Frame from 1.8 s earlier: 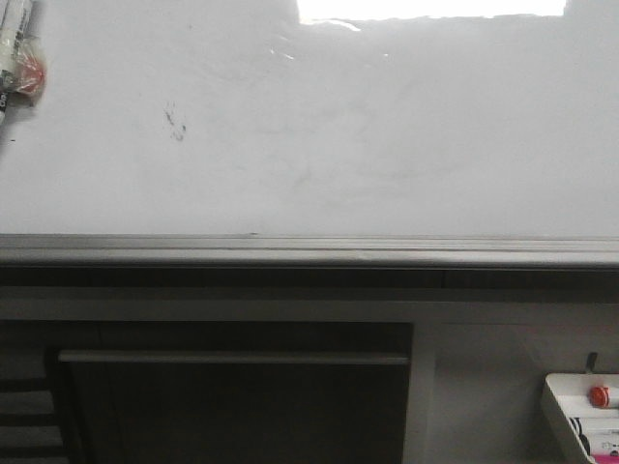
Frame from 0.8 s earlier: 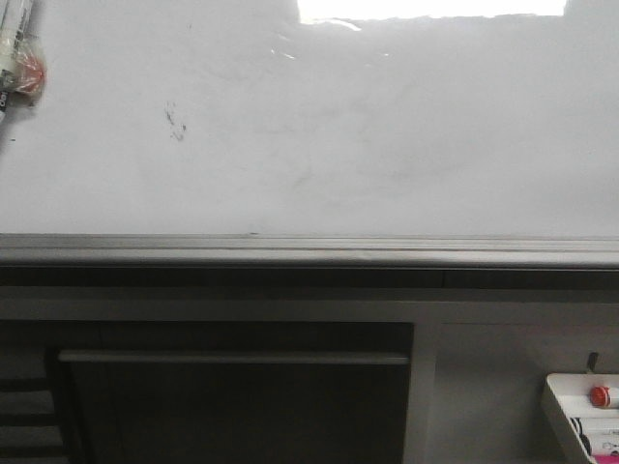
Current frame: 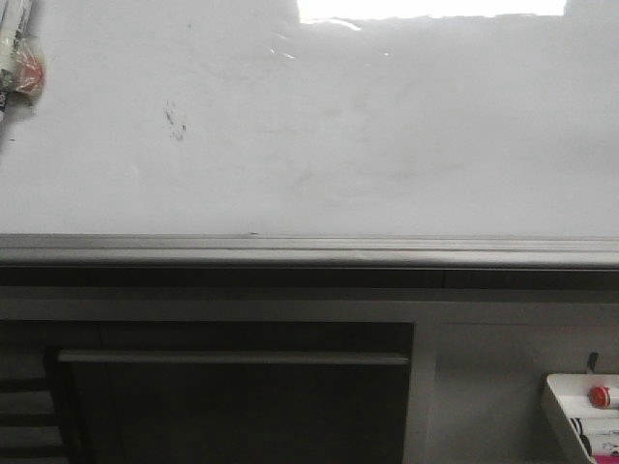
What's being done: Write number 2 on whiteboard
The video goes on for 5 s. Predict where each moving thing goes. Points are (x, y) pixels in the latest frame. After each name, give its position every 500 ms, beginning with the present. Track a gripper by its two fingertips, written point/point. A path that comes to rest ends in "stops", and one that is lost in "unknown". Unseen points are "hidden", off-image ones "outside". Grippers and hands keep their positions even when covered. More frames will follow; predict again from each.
whiteboard marker with taped red magnet: (10, 52) (10, 52) (10, 52) (10, 52) (15, 51) (41, 46) (72, 45) (145, 42) (188, 40) (190, 38) (195, 30)
left gripper: outside outside outside outside (36, 120)/(28, 51) (33, 117)/(21, 66) (35, 122)/(18, 77) (97, 138)/(85, 70) (133, 146)/(126, 65) (136, 141)/(130, 61) (143, 131)/(137, 49)
right gripper: outside outside outside outside outside outside outside outside (294, 63)/(264, 23) (232, 56)/(198, 15) (237, 46)/(204, 8)

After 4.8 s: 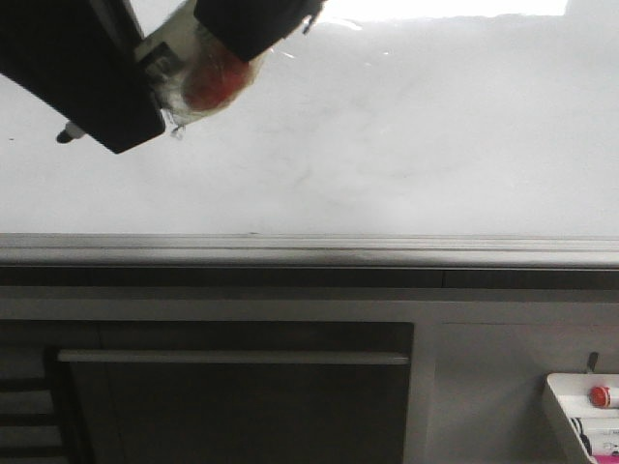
whiteboard marker with taped red magnet: (197, 34) (191, 25) (349, 6) (552, 41) (518, 10) (496, 4) (468, 9) (408, 16) (369, 30) (391, 25) (366, 110)
left gripper: (145, 135)/(138, 56) (139, 124)/(136, 38) outside outside outside outside outside outside outside outside outside
right gripper: (238, 50)/(205, 12) (235, 41)/(202, 4) outside outside outside outside outside (453, 12)/(430, 1) (402, 31)/(379, 10) (426, 23)/(401, 4) (395, 108)/(373, 89)

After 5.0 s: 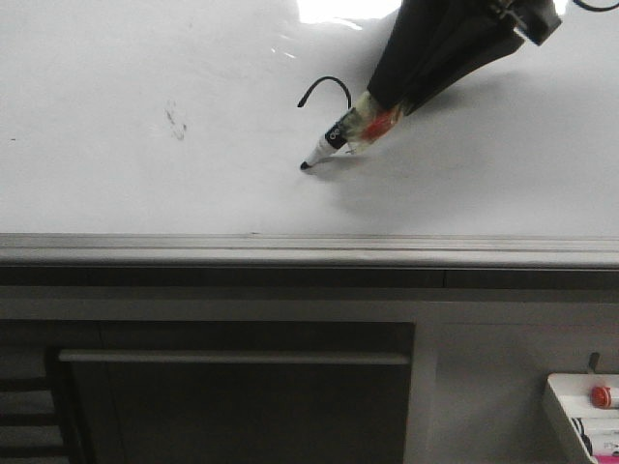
whiteboard marker with taped red magnet: (366, 110) (415, 116) (374, 6) (259, 0) (277, 0) (295, 0) (190, 0) (86, 0) (24, 11) (26, 40) (29, 68)
left gripper: outside outside outside (12, 116)/(41, 60) (123, 102)/(132, 42) (234, 89)/(222, 24) (144, 71)/(137, 19) (55, 54)/(51, 13) (6, 61)/(3, 25) (20, 104)/(9, 63) (34, 148)/(16, 101)
right gripper: (395, 108)/(373, 89) (445, 110)/(422, 91) (427, 6)/(406, 0) outside outside outside outside outside outside outside outside

